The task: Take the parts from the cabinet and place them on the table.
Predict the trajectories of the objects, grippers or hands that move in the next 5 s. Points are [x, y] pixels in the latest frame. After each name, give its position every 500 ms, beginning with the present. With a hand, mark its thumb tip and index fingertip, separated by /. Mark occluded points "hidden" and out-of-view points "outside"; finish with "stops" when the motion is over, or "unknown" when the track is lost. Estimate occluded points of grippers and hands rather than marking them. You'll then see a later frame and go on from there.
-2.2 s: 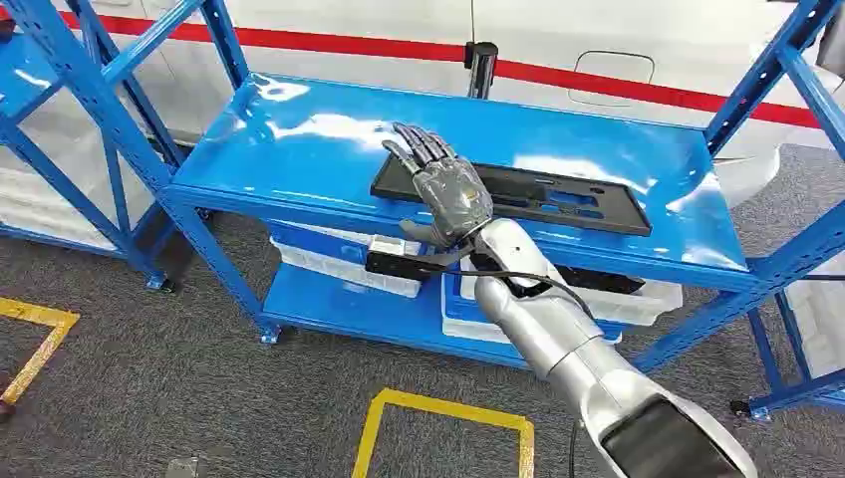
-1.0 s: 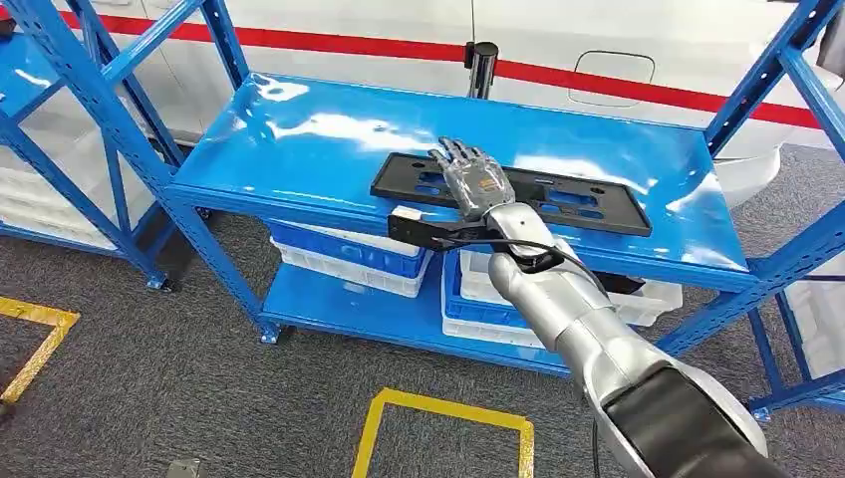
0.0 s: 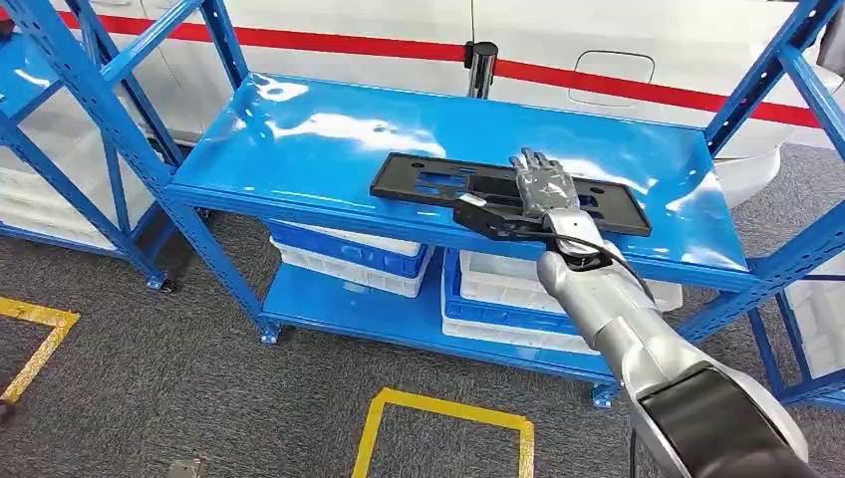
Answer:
black license plate holder: [510, 193] [510, 193] [470, 154] [435, 118] [417, 93] [411, 96] [424, 129] [435, 138] [441, 138] [448, 137] [456, 131]
right robot hand: [500, 201]/[511, 157] [539, 201]/[552, 157] [517, 170]/[527, 137] [500, 143]/[507, 119] [500, 131]/[508, 107] [504, 147]/[514, 124] [515, 186]/[526, 163] [522, 194]/[533, 170] [527, 197]/[538, 173] [532, 198]/[544, 175] [539, 193]/[552, 170]

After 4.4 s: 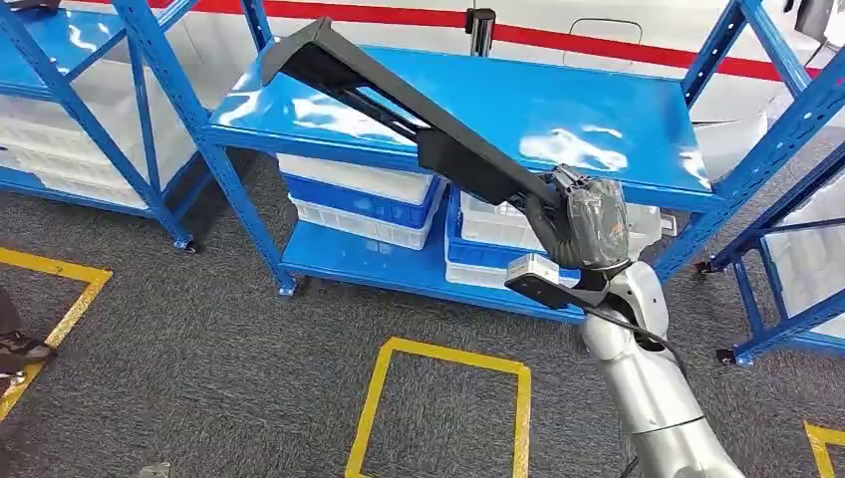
black license plate holder: [446, 139] [454, 132] [462, 125] [503, 96] [507, 100] [506, 104] [505, 107] [500, 109] [501, 119] [497, 127] [494, 135]
right robot hand: [531, 199]/[543, 176] [538, 194]/[550, 171] [545, 189]/[558, 166] [581, 176]/[598, 154] [583, 179]/[601, 157] [585, 182]/[604, 161] [586, 186]/[605, 166] [582, 188]/[600, 167] [585, 196]/[602, 176] [580, 203]/[597, 182] [574, 211]/[591, 189]

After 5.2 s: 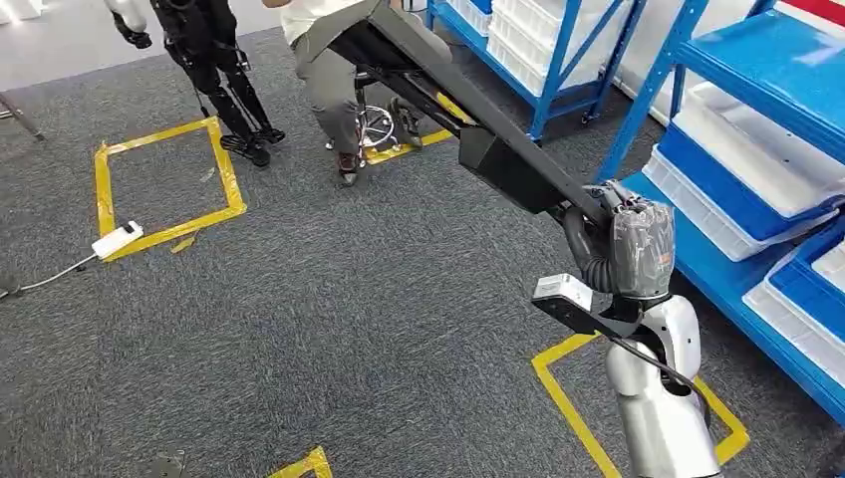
black license plate holder: [490, 139] [486, 139] [494, 145] [502, 154] [498, 147] [492, 151] [481, 157] [470, 163] [457, 160] [441, 158] [433, 161]
right robot hand: [570, 213]/[588, 190] [568, 211]/[585, 189] [574, 219]/[590, 195] [582, 226]/[598, 201] [580, 219]/[595, 195] [576, 222]/[591, 197] [565, 226]/[580, 202] [554, 230]/[568, 207] [540, 226]/[554, 203] [525, 223]/[540, 200] [517, 224]/[532, 201]

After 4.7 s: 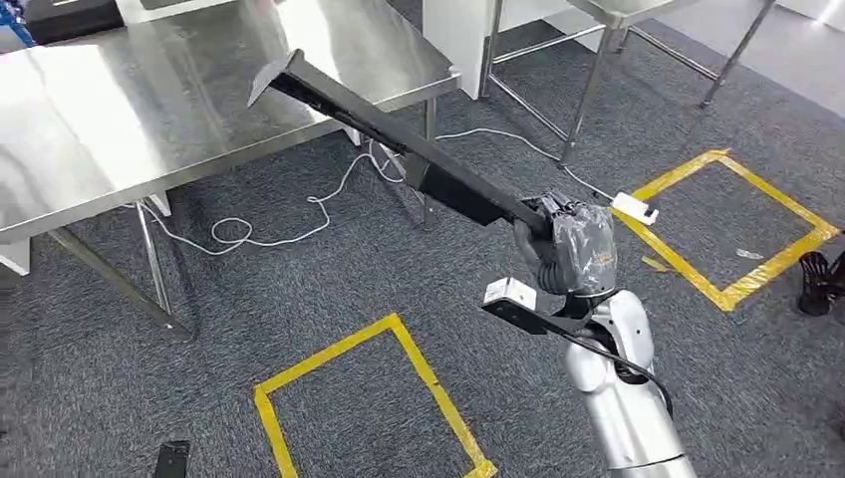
black license plate holder: [436, 160] [432, 162] [428, 165] [426, 172] [425, 178] [423, 174] [437, 158] [452, 149] [493, 134] [534, 116] [541, 112]
right robot hand: [520, 223]/[535, 201] [516, 224]/[530, 201] [511, 224]/[526, 202] [510, 228]/[524, 205] [508, 231]/[522, 209] [506, 227]/[520, 206] [515, 217]/[528, 195] [519, 209]/[536, 187] [562, 190]/[575, 167] [604, 164]/[613, 142] [610, 158]/[619, 136]

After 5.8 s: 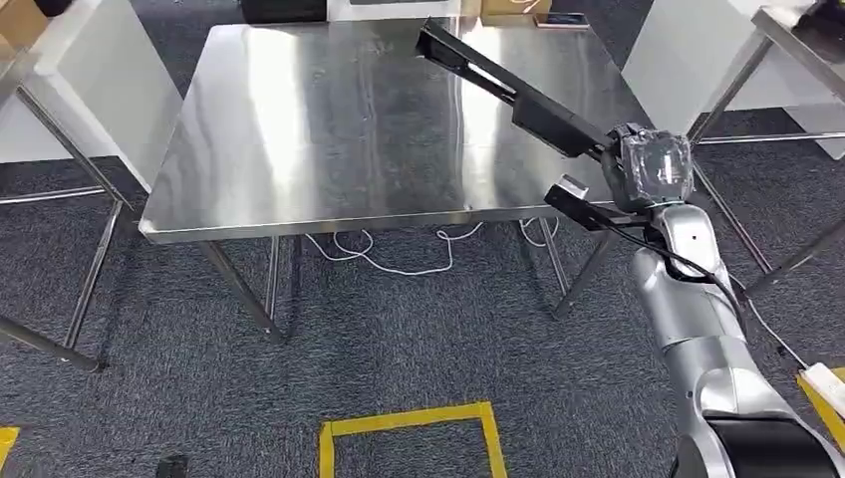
black license plate holder: [541, 111] [532, 119] [524, 116] [526, 124] [514, 244] [519, 275] [522, 276] [529, 280] [527, 280] [524, 281] [512, 276]
right robot hand: [606, 156]/[617, 133] [598, 163]/[607, 140] [589, 161]/[598, 138] [590, 168]/[598, 143] [579, 207]/[596, 129] [564, 197]/[599, 124] [621, 160]/[684, 99] outside outside outside outside

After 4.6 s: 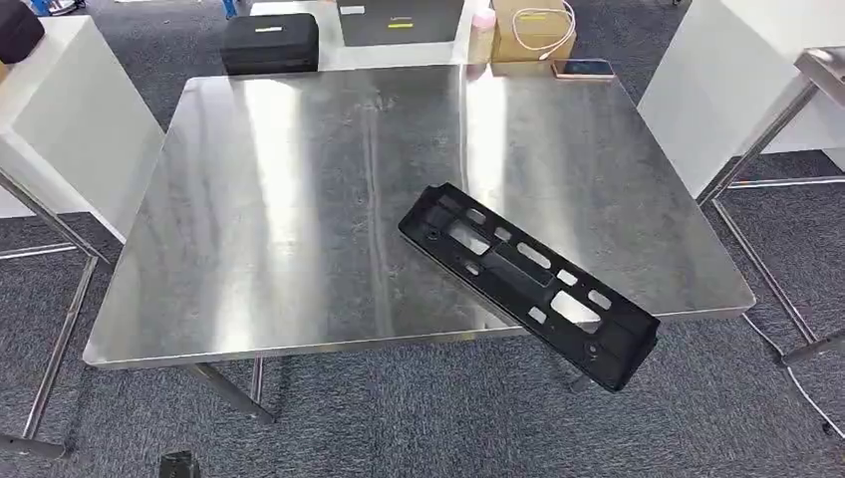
black license plate holder: [524, 281] [508, 275] [510, 264] [505, 237] [505, 208] [448, 178] [340, 145] [253, 119] hidden hidden hidden
standing person's right hand (as seen in image): outside outside [207, 8]/[216, 9] [230, 42]/[242, 46] [311, 101]/[330, 101] [313, 112]/[335, 113] [226, 65]/[246, 71] [157, 28]/[174, 38] outside outside outside
standing person's left hand (as seen in image): outside outside outside [147, 44]/[148, 54] [152, 74]/[153, 84] [128, 100]/[131, 111] [82, 110]/[88, 122] [45, 119]/[53, 131] outside outside outside

